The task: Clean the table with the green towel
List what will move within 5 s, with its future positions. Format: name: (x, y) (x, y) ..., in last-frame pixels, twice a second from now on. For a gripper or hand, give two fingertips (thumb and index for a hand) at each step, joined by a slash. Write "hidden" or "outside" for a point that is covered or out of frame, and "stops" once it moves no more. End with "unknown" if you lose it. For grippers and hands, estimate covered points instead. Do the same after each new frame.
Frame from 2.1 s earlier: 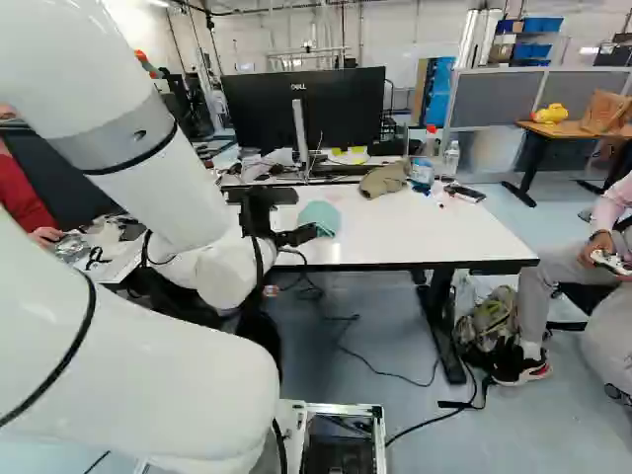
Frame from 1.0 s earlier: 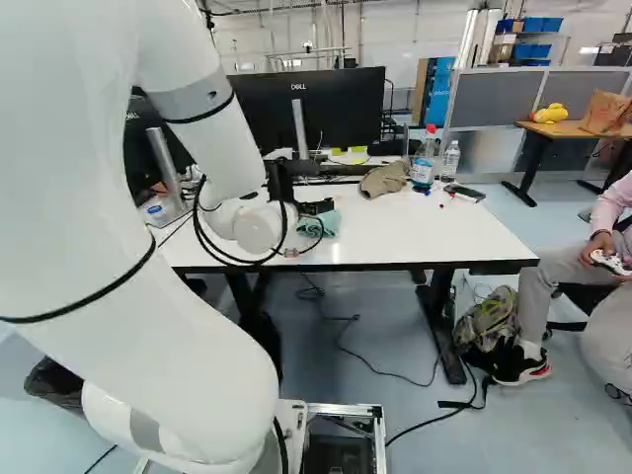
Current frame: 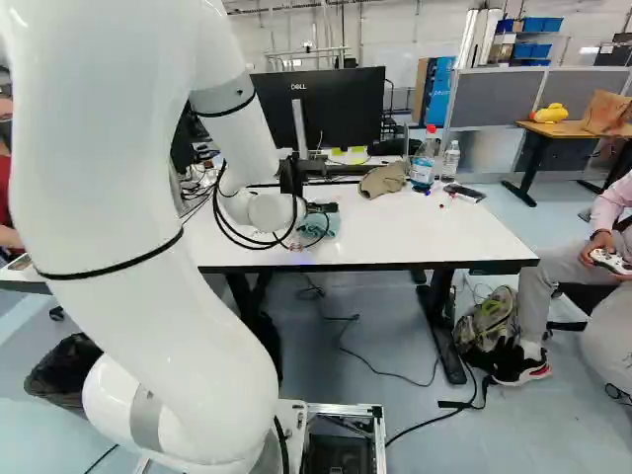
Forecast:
green towel: (319, 219) (319, 219) (318, 219) (317, 218) (315, 214) (312, 205) (309, 197) (311, 192) (319, 186) (324, 181) (327, 182)
robot's right gripper: (298, 207)/(335, 209) (298, 216)/(335, 218) (298, 222)/(334, 224) (313, 223)/(321, 223) (314, 218)/(320, 218) (313, 209)/(319, 209) (306, 199)/(312, 199) (311, 195)/(317, 195) (320, 190)/(325, 190) (327, 184)/(332, 184) (328, 182)/(333, 182)

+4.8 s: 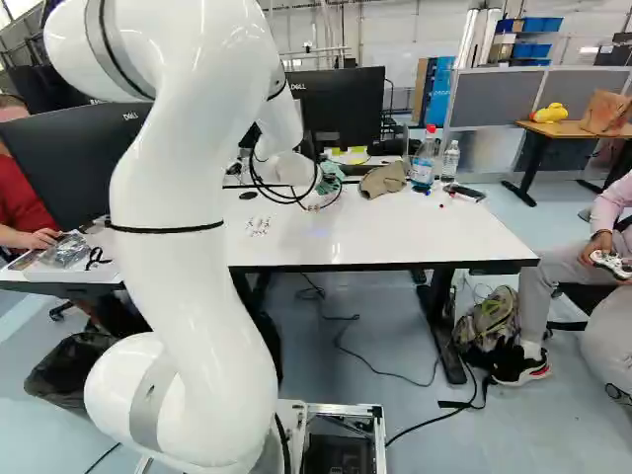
green towel: (327, 179) (327, 186) (326, 190) (326, 194) (327, 194) (335, 192) (343, 188) (339, 187) (332, 190) (328, 193) (331, 196)
robot's right gripper: (328, 181)/(333, 181) (328, 187)/(334, 187) (329, 196)/(334, 196) (329, 197)/(334, 198) (329, 199)/(334, 199) (337, 197)/(342, 197) (346, 193)/(351, 193) (340, 189)/(345, 190) (333, 193)/(337, 193) (330, 198)/(334, 199) (333, 202)/(338, 203)

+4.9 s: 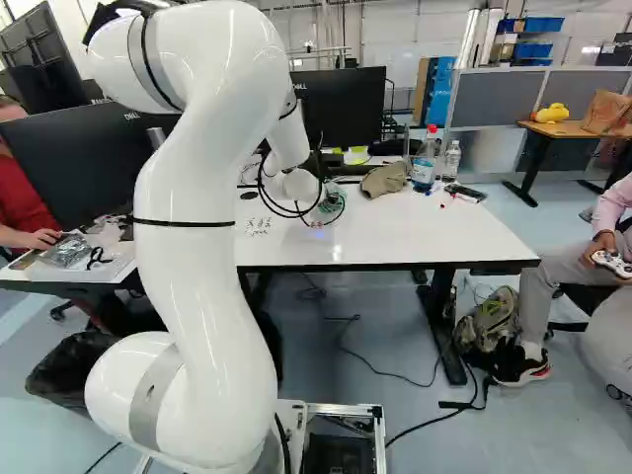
green towel: (329, 196) (341, 196) (350, 194) (355, 191) (347, 188) (336, 189) (325, 192) (325, 194) (325, 197) (327, 193) (333, 197)
robot's right gripper: (331, 202)/(336, 203) (343, 202)/(348, 202) (356, 199)/(361, 199) (359, 194)/(364, 195) (349, 192)/(353, 192) (337, 192)/(342, 192) (327, 195)/(332, 196) (326, 201)/(330, 201) (330, 201)/(335, 201) (331, 195)/(336, 195) (336, 200)/(342, 201)

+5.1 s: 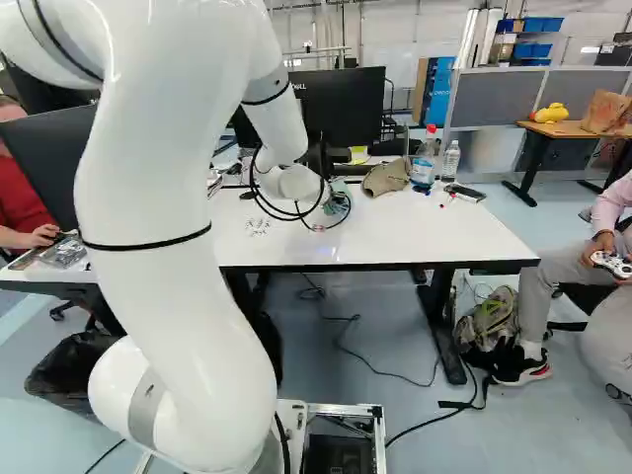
green towel: (334, 198) (337, 202) (340, 199) (337, 186) (329, 178) (322, 175) (322, 172) (324, 169) (325, 174) (326, 181) (326, 183)
robot's right gripper: (338, 202)/(343, 202) (344, 207)/(350, 208) (344, 203)/(350, 203) (341, 187)/(346, 188) (333, 182)/(338, 182) (324, 178)/(329, 178) (326, 175)/(331, 175) (326, 172)/(331, 172) (326, 176)/(331, 176) (327, 184)/(332, 184) (327, 184)/(332, 184)

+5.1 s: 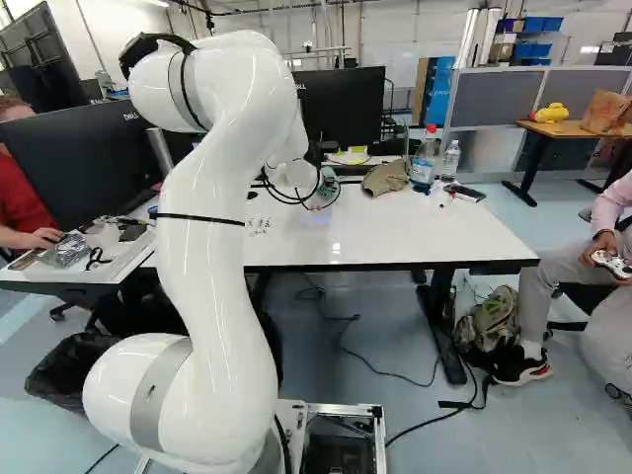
human hand on the left: (53, 246)/(64, 235) (53, 246)/(64, 236) (53, 246)/(64, 236) (52, 246)/(63, 236) (56, 245)/(68, 234) (52, 230)/(61, 223) stops
robot's right gripper: (327, 184)/(332, 184) (327, 187)/(331, 187) (327, 192)/(331, 192) (326, 195)/(331, 195) (332, 194)/(336, 194) (335, 190)/(340, 191) (324, 192)/(329, 192) (320, 196)/(325, 196) (322, 194)/(327, 194) (321, 186)/(326, 186) (323, 183)/(328, 183)

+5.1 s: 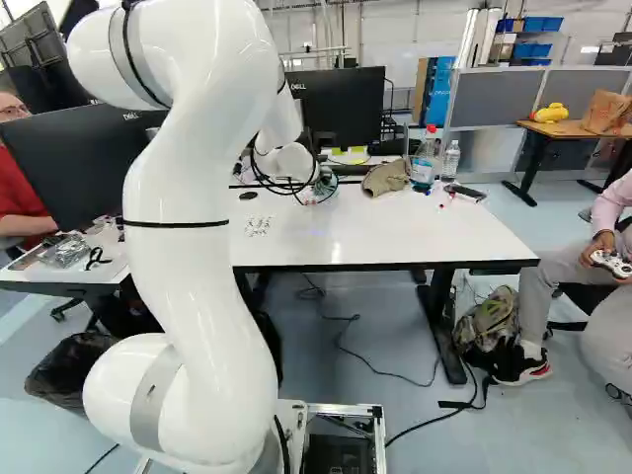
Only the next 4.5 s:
green towel: (322, 181) (331, 184) (341, 188) (347, 190) (344, 186) (329, 181) (315, 182) (301, 184) (286, 186) (274, 190)
robot's right gripper: (325, 184)/(330, 184) (334, 188)/(339, 188) (345, 192)/(350, 192) (353, 194)/(358, 195) (347, 188)/(353, 189) (333, 181)/(339, 182) (319, 183)/(324, 183) (304, 185)/(310, 185) (289, 187)/(295, 187) (275, 190)/(281, 190)

